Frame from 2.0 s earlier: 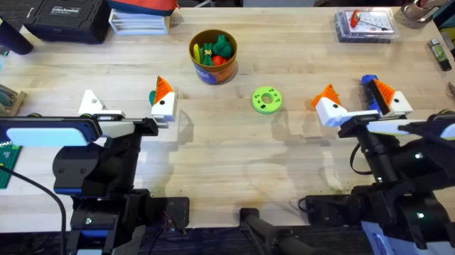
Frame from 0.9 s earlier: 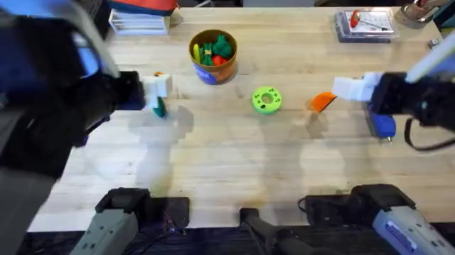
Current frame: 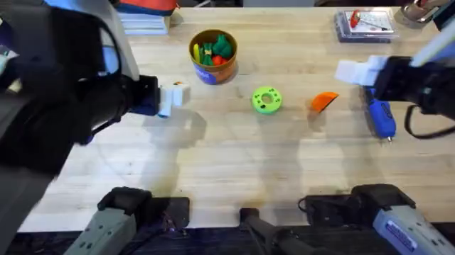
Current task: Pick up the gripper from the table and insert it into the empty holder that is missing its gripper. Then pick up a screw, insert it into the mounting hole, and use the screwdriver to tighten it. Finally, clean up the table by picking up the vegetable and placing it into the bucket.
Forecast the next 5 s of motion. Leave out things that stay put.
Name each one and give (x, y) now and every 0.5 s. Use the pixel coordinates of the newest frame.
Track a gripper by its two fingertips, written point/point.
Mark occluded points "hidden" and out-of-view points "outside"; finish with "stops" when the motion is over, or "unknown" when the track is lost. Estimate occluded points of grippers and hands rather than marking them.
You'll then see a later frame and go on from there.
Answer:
left gripper: (108, 85)/(176, 83) (107, 47)/(189, 62) (124, 61)/(203, 81) (153, 84)/(218, 107) (166, 90)/(225, 116) (171, 92)/(228, 122) (186, 100)/(237, 142) (196, 107)/(242, 155) stops
right gripper: (339, 73)/(370, 72) (351, 72)/(380, 75) (351, 72)/(380, 75) (351, 72)/(380, 75) (351, 72)/(380, 75) (351, 72)/(380, 75) (349, 73)/(379, 76) (327, 96)/(356, 92) (311, 107)/(338, 97) (313, 107)/(333, 100) (321, 100)/(330, 97)

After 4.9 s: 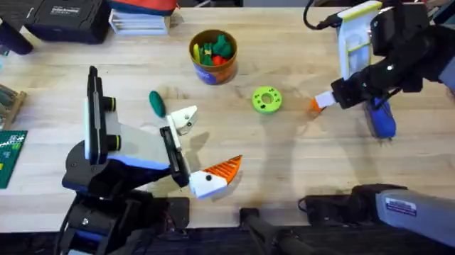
orange gripper finger: (323, 102) (337, 78) (284, 90) (231, 103) (215, 111) (210, 108) (211, 108) (207, 118) (199, 116) (192, 113) (190, 112)
left gripper: (196, 107)/(242, 155) (196, 107)/(242, 155) (196, 107)/(242, 155) (196, 107)/(242, 155) (195, 106)/(241, 152) (191, 103)/(239, 147) (192, 103)/(239, 147) (195, 105)/(241, 152) (191, 103)/(239, 146) (188, 102)/(237, 140) (186, 101)/(235, 137)
right gripper: (318, 106)/(327, 102) (333, 80)/(341, 78) (278, 88)/(281, 93) (227, 99)/(229, 108) (213, 107)/(217, 115) (210, 103)/(213, 112) (210, 103)/(214, 112) (208, 112)/(213, 120) (200, 108)/(204, 117) (191, 106)/(195, 115) (186, 106)/(191, 115)

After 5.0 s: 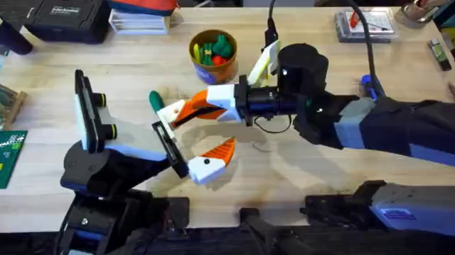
orange gripper finger: (190, 112) (193, 114) (198, 118) stops
left gripper: (186, 101)/(235, 137) (213, 108)/(237, 141) (220, 114)/(241, 152) stops
right gripper: (186, 106)/(191, 115) (186, 103)/(194, 115) (186, 95)/(204, 113) (211, 76)/(228, 95) (232, 59)/(256, 72) (250, 74)/(275, 75) (255, 90)/(280, 83) (251, 109)/(273, 95) (255, 112)/(269, 102) (261, 108)/(265, 105) (262, 100)/(266, 97)

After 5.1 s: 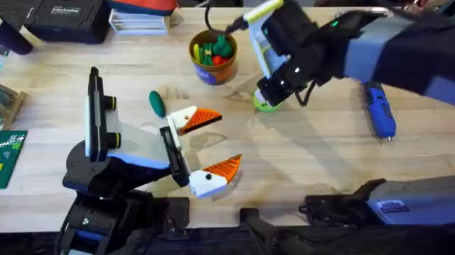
small black screw: hidden (252, 74) (218, 93) (187, 118) (186, 117) hidden hidden hidden hidden (187, 118) (187, 118)
right gripper: (262, 98)/(266, 96) (252, 75)/(256, 76) (215, 88)/(220, 90) (186, 113)/(190, 115) (185, 113)/(189, 114) (184, 115)/(189, 117) (182, 119)/(191, 115) (179, 122)/(197, 107) (189, 111)/(216, 83) (238, 101)/(269, 73) (257, 151)/(276, 113)

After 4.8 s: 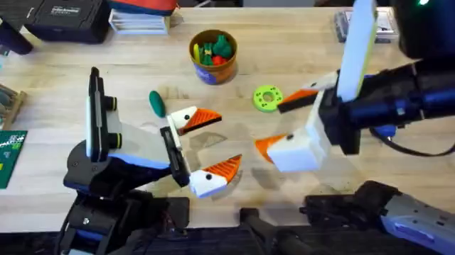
orange gripper finger: (200, 120) (200, 122) (205, 128) (209, 135) stops
small black screw: (187, 118) (188, 119) (190, 127) (193, 134) stops
blue electric screwdriver: (379, 107) (379, 107) (379, 107) (379, 107) (379, 107) (379, 107) (379, 107) (381, 102) (401, 77) (420, 52) (387, 55)
left gripper: (222, 118)/(242, 154) (223, 120)/(240, 152) (226, 126)/(236, 145) (230, 133)/(233, 137) stops
right gripper: (255, 142)/(278, 108) (260, 164)/(272, 120) (293, 126)/(313, 100) (325, 87)/(354, 80) (342, 87)/(373, 82) (351, 97)/(382, 88) (348, 103)/(380, 91) (362, 93)/(382, 86) (387, 63)/(405, 58) (411, 33)/(429, 30) (387, 26)/(406, 20)

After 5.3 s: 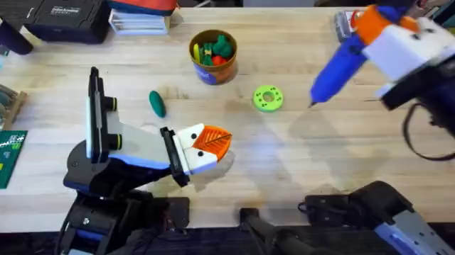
blue electric screwdriver: (356, 52) (242, 51) (220, 55) (198, 58) (184, 60) (185, 55) (203, 42) (266, 25) hidden hidden (299, 60)
right gripper: (365, 11)/(384, 6) (233, 10)/(254, 1) (207, 27)/(225, 16) (180, 44)/(195, 30) (163, 54)/(177, 39) (163, 49)/(178, 34) (181, 32)/(198, 18) (258, 18)/(276, 9) (304, 49)/(316, 41) (303, 74)/(306, 54) (304, 91)/(313, 48)

